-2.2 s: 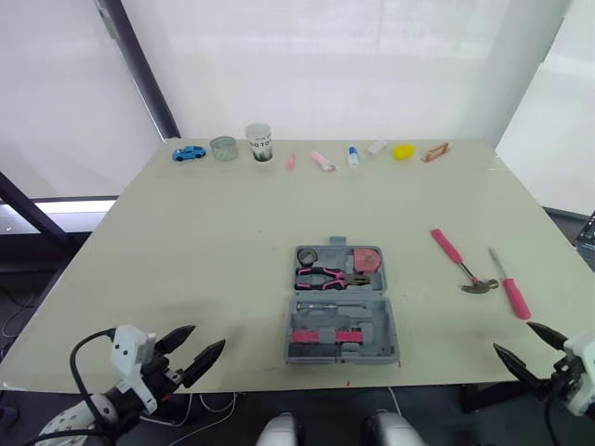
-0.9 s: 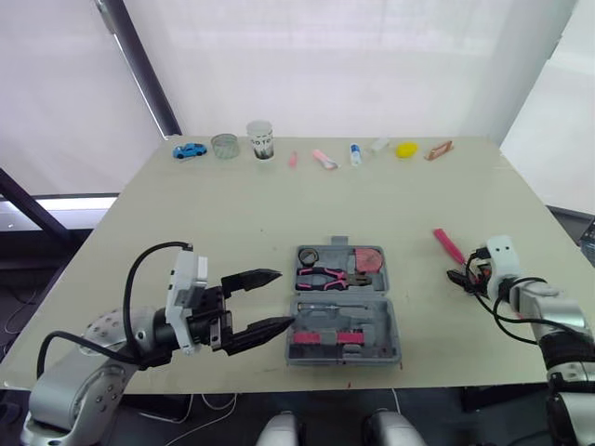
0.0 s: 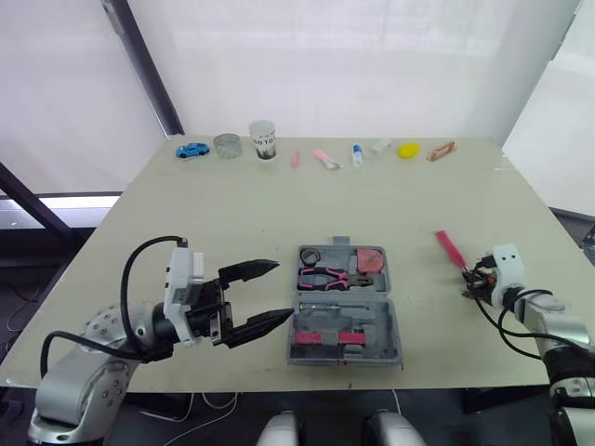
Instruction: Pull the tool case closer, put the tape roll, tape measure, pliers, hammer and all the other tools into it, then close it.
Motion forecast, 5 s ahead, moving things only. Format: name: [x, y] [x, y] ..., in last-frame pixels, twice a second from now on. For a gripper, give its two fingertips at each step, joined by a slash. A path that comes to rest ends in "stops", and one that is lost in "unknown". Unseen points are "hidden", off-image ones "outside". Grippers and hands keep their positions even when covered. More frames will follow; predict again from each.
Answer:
pink-handled hammer: [463, 267] [410, 272] [355, 310] [338, 317] stops
left gripper: [280, 264]/[295, 310] [235, 279]/[244, 324] [204, 294]/[208, 340] [214, 293]/[218, 340] [214, 293]/[218, 340] [214, 295]/[218, 342] [218, 295]/[223, 341] [199, 309]/[211, 346] [181, 324]/[200, 352] [178, 327]/[200, 351] [234, 283]/[246, 324]
right gripper: [463, 273]/[469, 270] [416, 280]/[419, 274] [370, 313]/[370, 308] [351, 319]/[351, 313] [348, 321]/[348, 315] [337, 323]/[336, 299] [333, 317]/[333, 312] [386, 329]/[397, 319] [440, 341]/[460, 326] [482, 339]/[511, 322] [480, 281]/[511, 271]

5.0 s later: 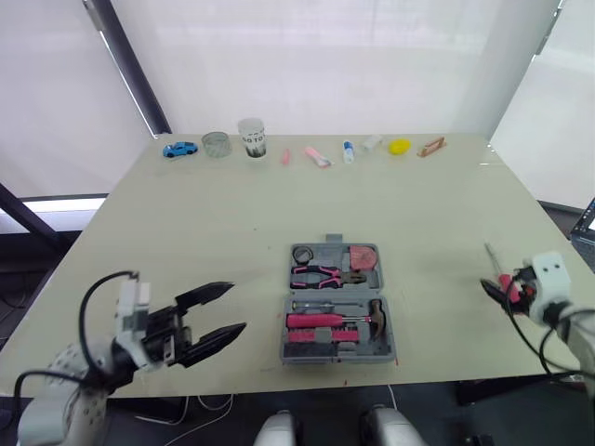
pink-handled screwdriver: [509, 285] [508, 286] [490, 294] [443, 310] [443, 317] [443, 318] [443, 318] [443, 318] [446, 319] [442, 313] [470, 319]
left gripper: [234, 283]/[246, 324] [267, 261]/[273, 312] [265, 262]/[274, 311] [263, 268]/[271, 317] [260, 272]/[269, 320] [259, 274]/[269, 322] [254, 277]/[264, 326] [251, 294]/[256, 349] [244, 295]/[242, 354] [246, 296]/[246, 354] [248, 286]/[250, 339]
right gripper: [480, 281]/[511, 271] [490, 278]/[510, 275] [484, 291]/[492, 288] [435, 308]/[445, 305] [434, 315]/[446, 306] [443, 312]/[442, 282] [459, 314]/[425, 282] [464, 329]/[422, 313] [450, 316]/[435, 314] [446, 312]/[436, 310] [472, 320]/[461, 317]

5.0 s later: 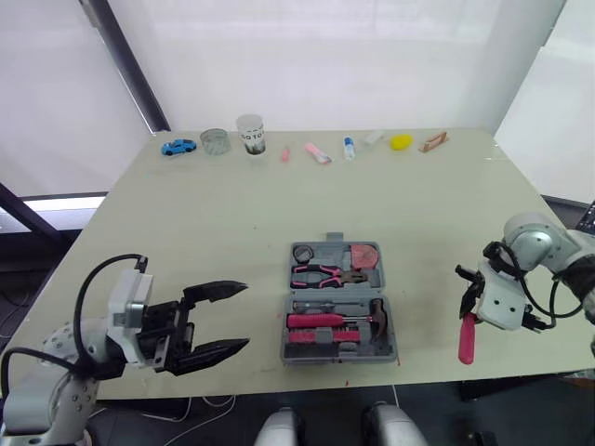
pink-handled screwdriver: [470, 319] [468, 313] [452, 316] [443, 311] [439, 312] [430, 305] [420, 299] [395, 308] [358, 333] [343, 344] [337, 350]
left gripper: [248, 286]/[250, 339] [249, 292]/[252, 343] [252, 287]/[256, 340] [255, 285]/[256, 338] [258, 280]/[258, 333] [255, 274]/[258, 323] [253, 267]/[258, 314] [237, 279]/[241, 327] [215, 302]/[214, 353] [211, 303]/[210, 353] [209, 309]/[207, 359]
right gripper: [472, 320]/[461, 317] [460, 319]/[461, 308] [445, 318]/[455, 313] [434, 311]/[449, 307] [416, 316]/[452, 308] [411, 308]/[436, 299] [405, 300]/[420, 290] [385, 310]/[391, 301] [351, 338]/[353, 330] [334, 349]/[334, 340] [327, 353]/[327, 345]

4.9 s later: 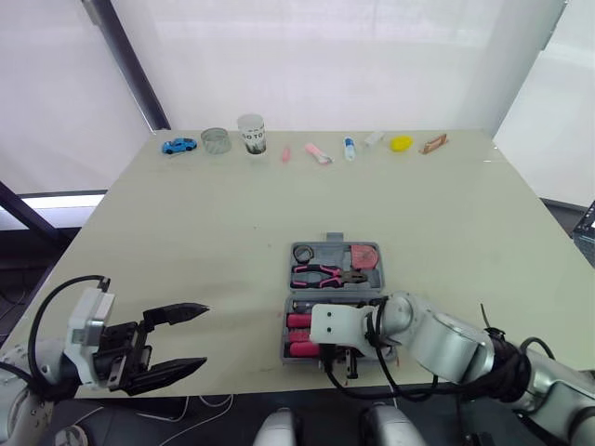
pink-handled hammer: [337, 321] [337, 321] [337, 321] [337, 321] [337, 321] [337, 321] [337, 321] [338, 321] [340, 323] [343, 327] [345, 334]
pink-handled screwdriver: [337, 349] [335, 351] [335, 351] [335, 351] [335, 351] [335, 351] [335, 351] [335, 352] [336, 353] [337, 357] [339, 365]
grey tool case: [340, 304] [340, 304] [340, 304] [340, 304] [340, 304] [340, 304] [340, 304] [340, 304] [341, 306] [343, 309] [345, 315]
left gripper: [209, 308]/[207, 358] [209, 313]/[206, 364] [216, 309]/[213, 360] [219, 307]/[219, 355] [212, 304]/[223, 340] [194, 301]/[219, 320] [212, 291]/[229, 308] [267, 287]/[268, 290] [285, 291]/[285, 294] [299, 296]/[299, 298] [301, 301]/[301, 304]
right gripper: [326, 353]/[326, 345] [331, 355]/[331, 345] [320, 344]/[321, 335] [325, 352]/[326, 348] [365, 345]/[373, 335] [434, 325]/[455, 302] [416, 308]/[431, 288] [395, 294]/[396, 291] [388, 298]/[389, 295] [384, 301]/[384, 299] [386, 307]/[387, 304]

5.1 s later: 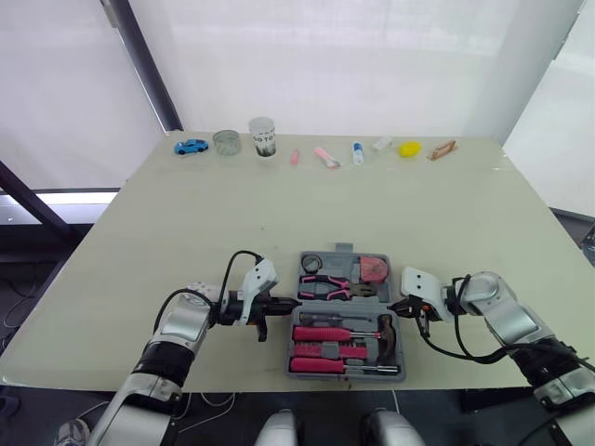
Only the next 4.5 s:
grey tool case: [346, 316] [346, 321] [346, 322] [347, 323] [347, 323] [347, 323] [346, 323] [343, 321] [344, 331] [346, 351]
left gripper: [301, 302]/[301, 305] [300, 308]/[300, 311] [266, 310]/[273, 323] [232, 312]/[245, 335] [263, 301]/[270, 318] [322, 321]/[322, 324] [324, 333]/[323, 336] [328, 335]/[327, 338] [299, 330]/[299, 332] [248, 320]/[250, 323]
right gripper: [387, 308]/[388, 306] [387, 311]/[388, 308] [420, 317]/[427, 301] [453, 322]/[466, 293] [429, 307]/[439, 282] [380, 286]/[393, 269] [375, 292]/[389, 278] [368, 293]/[383, 278] [381, 315]/[388, 292] [407, 354]/[400, 317]

